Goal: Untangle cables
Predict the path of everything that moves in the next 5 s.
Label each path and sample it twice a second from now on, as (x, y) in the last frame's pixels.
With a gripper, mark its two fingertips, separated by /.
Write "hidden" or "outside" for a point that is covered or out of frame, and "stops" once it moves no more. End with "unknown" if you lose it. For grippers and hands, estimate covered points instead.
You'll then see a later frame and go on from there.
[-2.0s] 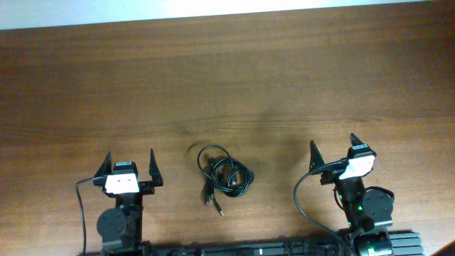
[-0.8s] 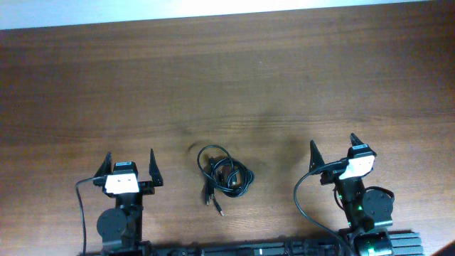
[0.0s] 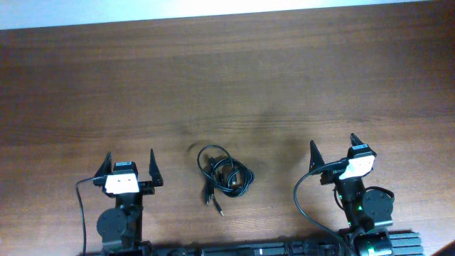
robot's left gripper: (112, 152)/(151, 149) (112, 152)/(151, 149) (112, 152)/(151, 149) (112, 152)/(151, 149) (117, 150)/(157, 150) (119, 136)/(160, 142) (137, 128)/(173, 136) (157, 126)/(189, 142) (187, 141)/(213, 163) (203, 141)/(222, 167) (212, 141)/(222, 172)

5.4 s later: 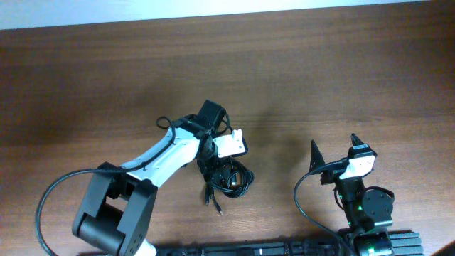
black cable bundle: (226, 176) (227, 177) (228, 177) (226, 172) (229, 162) (254, 115) (274, 80) (286, 96) (299, 124) (304, 127) (307, 129)
robot's left gripper: (215, 148)/(223, 177) (222, 152)/(226, 169) (223, 151)/(229, 170) (223, 153)/(225, 163) (225, 154)/(225, 155) (247, 90)/(248, 91) (251, 69)/(251, 69) (270, 82)/(270, 82) (291, 102)/(291, 103) (298, 108)/(298, 109) (304, 107)/(304, 108)
robot's right gripper: (314, 141)/(350, 135) (314, 141)/(350, 135) (314, 141)/(350, 135) (314, 141)/(350, 135) (314, 141)/(350, 135) (314, 141)/(350, 135) (312, 143)/(350, 129) (303, 153)/(339, 123) (290, 177)/(318, 136) (291, 175)/(320, 135) (307, 153)/(312, 147)

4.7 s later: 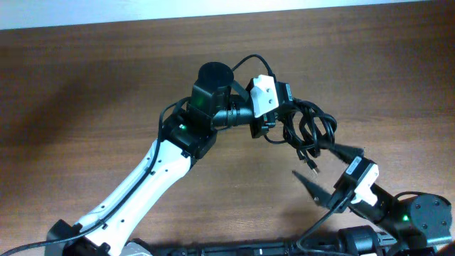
black cable bundle: (306, 129) (306, 127) (304, 121) (302, 121) (302, 121) (311, 115) (317, 132) (312, 141) (308, 147) (308, 152) (308, 154)
robot's left gripper: (302, 107)/(302, 108) (304, 107)/(304, 108) (289, 98)/(290, 99) (281, 103)/(281, 104) (269, 90)/(270, 91) (287, 100)/(288, 101) (295, 118)/(296, 119) (290, 135)/(290, 136) (279, 137)/(280, 138) (271, 162)/(271, 163) (268, 165)/(268, 166)
robot's right gripper: (295, 169)/(316, 140) (310, 149)/(310, 149) (318, 141)/(318, 141) (335, 137)/(335, 137) (320, 143)/(359, 130) (324, 139)/(367, 129) (335, 137)/(378, 134) (343, 139)/(386, 141) (340, 139)/(382, 140) (333, 141)/(374, 139) (328, 133)/(369, 126)

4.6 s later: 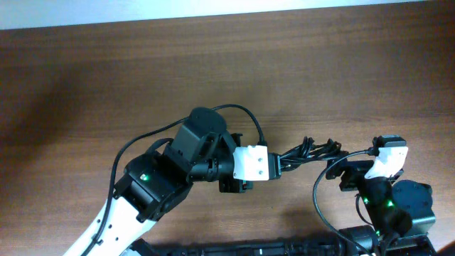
black cable bundle: (309, 153) (308, 154) (304, 152) (290, 136) (286, 128) (289, 136) (289, 133) (289, 130) (289, 126) (288, 123) (287, 119)
robot's left gripper: (270, 163)/(270, 164) (268, 164)/(268, 166) (272, 153)/(272, 154) (262, 138)/(262, 139) (254, 121)/(254, 122) (262, 129)/(263, 130) (247, 117)/(248, 118) (255, 119)/(255, 120) (254, 113)/(254, 114) (269, 125)/(270, 126) (260, 110)/(261, 111)
robot's right gripper: (332, 141)/(373, 139) (325, 133)/(365, 123) (324, 140)/(365, 131) (326, 140)/(367, 132) (317, 144)/(357, 129) (320, 144)/(361, 131) (313, 145)/(353, 127) (320, 135)/(350, 122) (336, 128)/(336, 128) (328, 132)/(341, 126) (330, 130)/(331, 130)

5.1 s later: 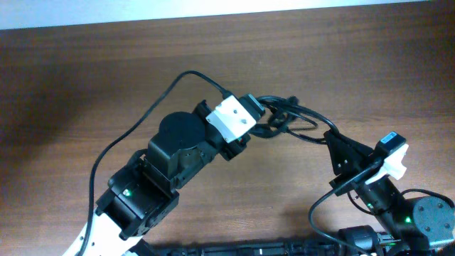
black cable bundle: (287, 118) (287, 120) (289, 127) (299, 151) (300, 157) (303, 148) (307, 135) (303, 142) (299, 153) stops
robot's left gripper: (251, 102)/(252, 102) (241, 95)/(242, 95) (256, 107)/(257, 107) (277, 138)/(277, 138) (283, 148)/(283, 150) (266, 118)/(267, 118) (244, 102)/(247, 104) (239, 91)/(270, 130) (272, 121)/(280, 144) (276, 126)/(280, 142) (281, 133)/(281, 133)
robot's right gripper: (329, 131)/(329, 131) (319, 136)/(346, 123) (314, 141)/(342, 124) (301, 156)/(328, 130) (307, 151)/(309, 148) (319, 139)/(321, 137) (329, 133)/(332, 132) (325, 135)/(327, 134) (311, 146)/(313, 144) stops

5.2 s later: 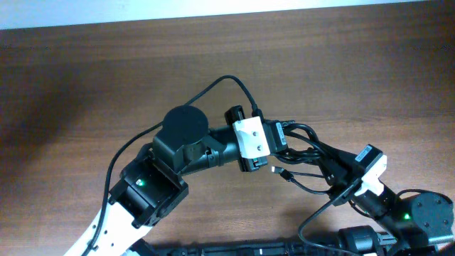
black cable bundle: (301, 150) (304, 149) (299, 151) (299, 149) (300, 147) (304, 146) (306, 146) (300, 150) (290, 156) (291, 154) (293, 152)
robot's left gripper: (292, 125)/(292, 125) (305, 119)/(306, 120) (267, 87)/(289, 136) (271, 125)/(278, 138) (285, 122)/(286, 123) (302, 119)/(302, 119) (308, 118)/(308, 118) (293, 131)/(293, 131) (276, 122)/(288, 168) (274, 127)/(284, 160) (276, 136)/(281, 168)

